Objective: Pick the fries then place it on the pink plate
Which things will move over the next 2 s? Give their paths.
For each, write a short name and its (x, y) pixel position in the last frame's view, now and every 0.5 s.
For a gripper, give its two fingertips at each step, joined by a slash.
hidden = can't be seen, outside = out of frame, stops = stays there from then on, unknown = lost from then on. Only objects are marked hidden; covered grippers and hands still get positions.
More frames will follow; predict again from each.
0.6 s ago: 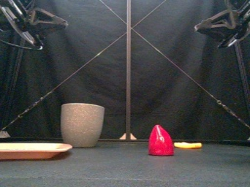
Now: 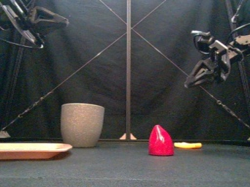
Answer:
left gripper: (68, 22)/(67, 25) (68, 22)/(67, 25) (67, 26)/(66, 29) (66, 30)/(64, 33) (65, 32)/(64, 36)
right gripper: (185, 85)/(187, 87) (186, 95)/(192, 106) (183, 117)/(193, 126) (184, 135)/(195, 140) (184, 143)/(195, 144)

